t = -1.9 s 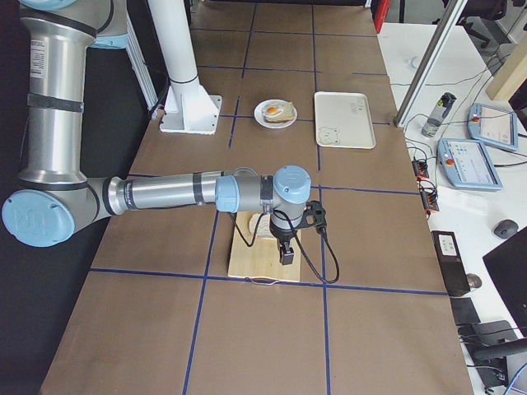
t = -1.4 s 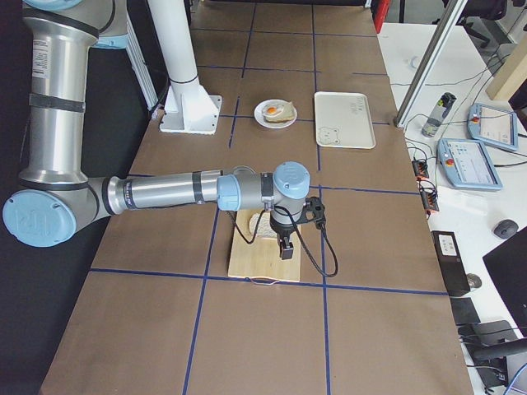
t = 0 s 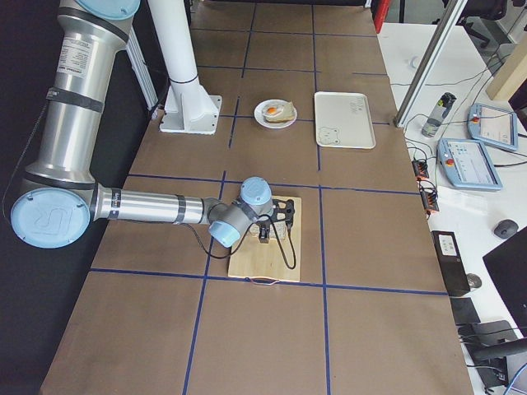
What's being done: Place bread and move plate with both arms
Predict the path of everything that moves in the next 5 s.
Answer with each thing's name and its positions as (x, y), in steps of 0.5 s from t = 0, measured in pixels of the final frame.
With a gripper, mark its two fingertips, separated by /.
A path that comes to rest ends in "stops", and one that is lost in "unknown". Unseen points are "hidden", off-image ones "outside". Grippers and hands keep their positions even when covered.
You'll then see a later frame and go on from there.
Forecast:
bread slice: (266, 225) (266, 225) (266, 226) (268, 226) (268, 217) (269, 207) (275, 191) (295, 155) (291, 137) (287, 118) (283, 101)
robot's right gripper: (269, 218)/(268, 238) (263, 225)/(261, 243) (261, 226)/(260, 241) (258, 234)/(258, 238) (256, 236)/(256, 237) (257, 223)/(257, 224) (266, 201)/(266, 201) (288, 158)/(288, 159) (290, 117)/(290, 118) (281, 97)/(281, 97) (276, 101)/(276, 102)

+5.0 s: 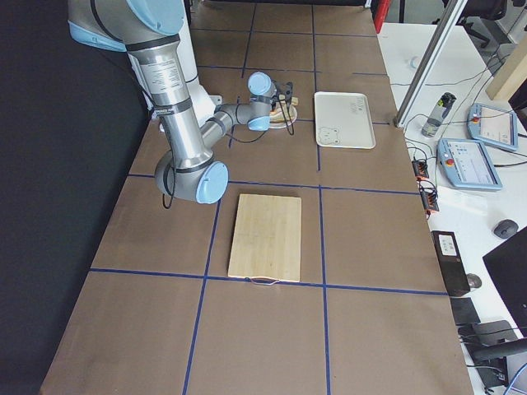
robot's left gripper: outside outside outside outside outside outside outside (304, 3)/(299, 8) (292, 35)/(289, 37) (287, 63)/(286, 64) (275, 89)/(275, 86)
robot's right gripper: (276, 101)/(276, 101) (273, 108)/(273, 109) (272, 112)/(272, 112) (273, 111)/(273, 116) (282, 111)/(282, 128) (301, 129)/(303, 147) (298, 184)/(307, 205) (272, 234)/(282, 260) (257, 249)/(264, 277) stops

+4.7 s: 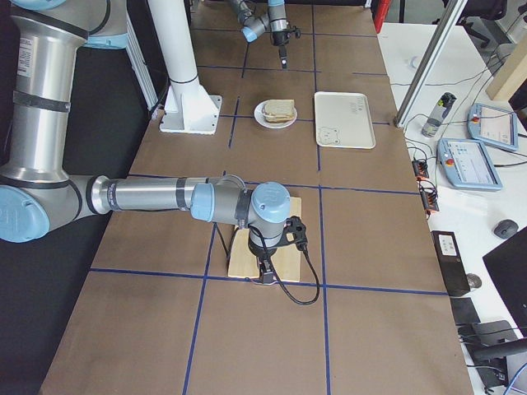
bread slice: (279, 108) (279, 108) (279, 108) (279, 108) (279, 108) (279, 108) (279, 109) (279, 110) (289, 106) (306, 97) (327, 92)
white plate with egg toast: (275, 114) (275, 114) (275, 114) (275, 114) (275, 114) (275, 114) (275, 114) (275, 115) (285, 111) (302, 103) (323, 99)
robot's left gripper: (283, 74)/(283, 73) (271, 94)/(271, 91) (271, 100)/(271, 98) (272, 102)/(272, 101) (272, 104)/(273, 103) (273, 106)/(273, 105) (273, 106)/(273, 106) (273, 104)/(273, 104) (272, 100)/(272, 99) (285, 91)/(285, 90) (313, 89)/(314, 89)

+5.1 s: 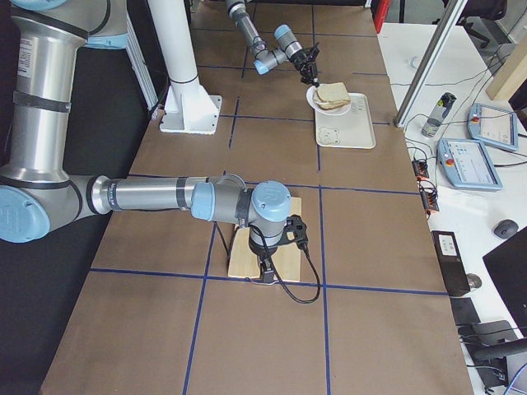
bread slice: (333, 93) (342, 100) (351, 107) (354, 111) stops
white plate with egg toast: (329, 100) (337, 105) (346, 111) (349, 114) stops
robot's left gripper: (319, 90)/(319, 90) (336, 98)/(337, 97) (337, 102)/(339, 100) (329, 101)/(338, 93) (323, 94)/(332, 87) (321, 77)/(327, 76) (317, 53)/(318, 59) (315, 24)/(309, 35) (311, 3)/(305, 12) outside outside

